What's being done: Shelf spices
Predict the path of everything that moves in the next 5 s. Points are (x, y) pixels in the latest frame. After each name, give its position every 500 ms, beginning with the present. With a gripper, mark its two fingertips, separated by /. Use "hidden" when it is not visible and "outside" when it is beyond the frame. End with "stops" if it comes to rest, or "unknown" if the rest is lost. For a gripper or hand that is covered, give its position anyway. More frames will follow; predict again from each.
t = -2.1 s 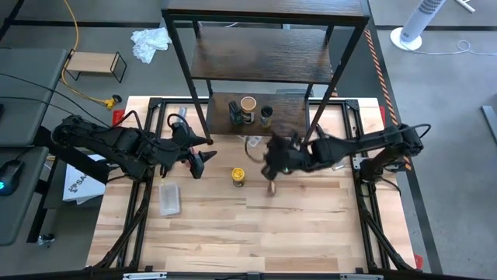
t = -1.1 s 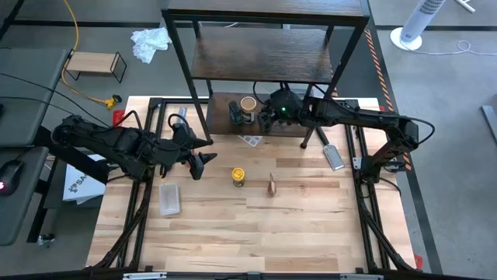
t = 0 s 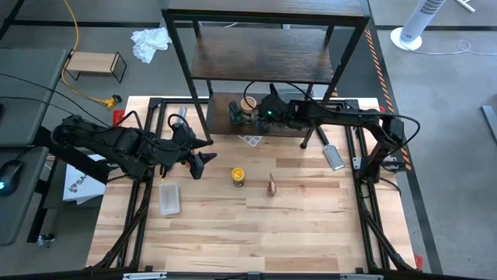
robot's left gripper: (209, 143)/(216, 154) (209, 144)/(216, 155) (209, 143)/(216, 154) (209, 143)/(216, 154) (212, 141)/(219, 151) (219, 134)/(227, 144) (219, 135)/(226, 145) (219, 137)/(226, 147) stops
robot's right gripper: (258, 117)/(266, 113) (288, 161)/(295, 154) (291, 178)/(299, 173) (284, 183)/(294, 176) (272, 151)/(280, 144) (240, 113)/(250, 104) (244, 102)/(256, 95) (238, 100)/(249, 93) (231, 112)/(240, 99) (231, 117)/(244, 101) (237, 105)/(253, 97)

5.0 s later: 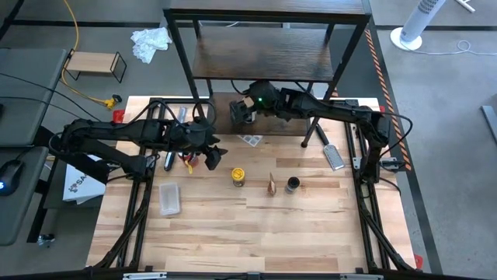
black-lidded spice jar: (292, 184) (292, 184) (292, 184) (292, 184) (292, 184) (292, 184) (292, 184) (292, 184) hidden (301, 212) (303, 215)
paper cup: (248, 110) hidden hidden hidden (248, 110) hidden hidden hidden hidden (301, 171) (297, 184)
robot's right gripper: (237, 105)/(253, 97) (236, 109)/(252, 100) (237, 110)/(254, 99) (240, 100)/(258, 92) (238, 101)/(255, 94) (236, 106)/(253, 98) (241, 110)/(253, 103) (245, 112)/(255, 105) (276, 163)/(282, 152) (298, 175)/(307, 167) (293, 186)/(301, 179)

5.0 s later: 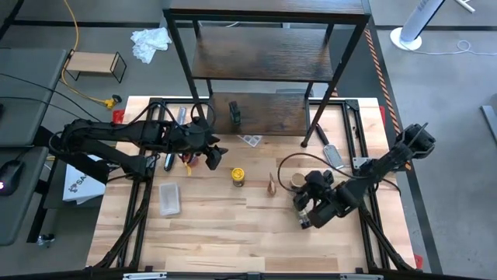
robot's left gripper: (220, 140)/(227, 150) (224, 136)/(232, 145) (224, 118)/(237, 121) (230, 116)/(242, 115) (229, 113)/(239, 111) (229, 108)/(239, 107) (228, 109)/(238, 108) (228, 107)/(233, 107) (234, 132)/(238, 135) (206, 176)/(210, 180) (205, 184)/(213, 189)
robot's right gripper: (293, 186)/(301, 179) (284, 189)/(298, 175) (275, 162)/(292, 148) (273, 156)/(290, 141) (274, 157)/(289, 140) (274, 157)/(289, 140) (274, 158)/(288, 141) (274, 158)/(289, 141) (278, 151)/(295, 136) (280, 145)/(297, 131) (277, 145)/(293, 132)

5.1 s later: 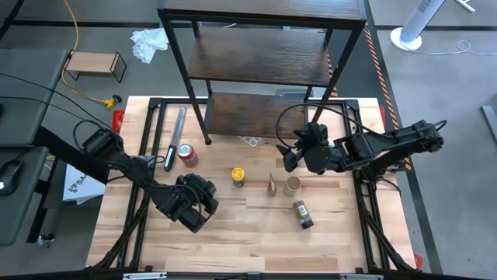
yellow-lidded spice jar: (238, 177) (238, 177) (238, 177) (238, 177) (238, 177) (238, 177) (238, 177) (238, 177) (238, 177) (231, 180) (225, 184)
robot's left gripper: (205, 184)/(213, 190) (204, 180)/(212, 186) (183, 116)/(187, 118) (201, 130)/(201, 130) (213, 162)/(213, 162) (218, 167)/(218, 167) (220, 185)/(220, 185) (216, 187)/(216, 187) (219, 181)/(219, 181) (211, 160)/(211, 160) (211, 163)/(211, 163)
robot's right gripper: (277, 145)/(293, 132) (278, 147)/(294, 131) (300, 188)/(312, 173) (320, 192)/(321, 191) (296, 196)/(296, 196) (283, 187)/(283, 187) (284, 200)/(284, 200) (270, 189)/(270, 189) (255, 174)/(255, 174) (249, 168)/(249, 168) (240, 179)/(240, 179)

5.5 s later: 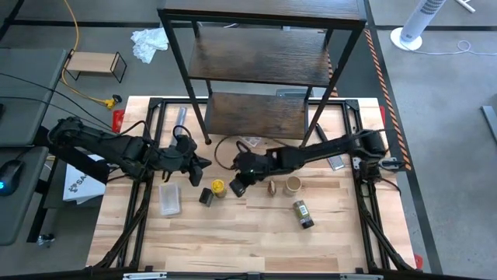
paper cup: (292, 185) (292, 185) (292, 185) (292, 185) (292, 185) (292, 185) (292, 185) (292, 185) hidden (236, 206) (224, 214)
small brown packet: (272, 185) (272, 185) (272, 185) (263, 189) (252, 194) (251, 192) (238, 191) (234, 191) stops
robot's left gripper: (211, 163)/(211, 163) (216, 166)/(216, 166) (217, 171)/(217, 171) (217, 171)/(217, 171) (217, 170)/(217, 170) (217, 168)/(217, 168) (217, 168)/(217, 168) (217, 168)/(217, 168) (217, 168)/(217, 168) (218, 169)/(218, 169) (229, 181)/(229, 181)
robot's right gripper: (233, 183)/(233, 183) (273, 166)/(273, 166) (276, 175)/(276, 175) (270, 188)/(270, 188) (249, 193)/(249, 193) (271, 184)/(271, 184) (236, 187)/(236, 187) (308, 172)/(308, 172) (285, 186)/(285, 186) (242, 196)/(242, 196) (304, 200)/(304, 200)

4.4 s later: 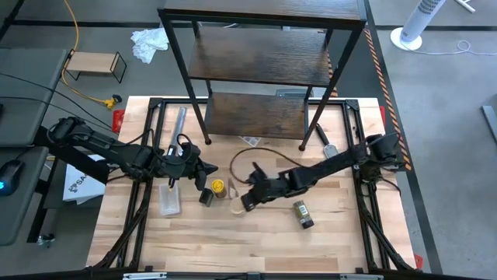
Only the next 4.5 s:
paper cup: (238, 205) (225, 213) stops
robot's left gripper: (217, 168)/(217, 168) (226, 176)/(226, 176) (240, 195)/(240, 195) (244, 188)/(244, 188) (244, 189)/(244, 189) (244, 188)/(244, 188) (244, 188)/(244, 188) (245, 188)/(245, 188) (244, 192)/(244, 192) (240, 194)/(240, 194)
robot's right gripper: (244, 198)/(244, 198) (300, 195)/(300, 195) (304, 210)/(305, 209) (295, 211)/(307, 202) (296, 224)/(312, 217) (297, 225)/(313, 219) (315, 232)/(323, 226) (356, 247)/(361, 238) (358, 250)/(364, 241) (355, 253)/(366, 237)

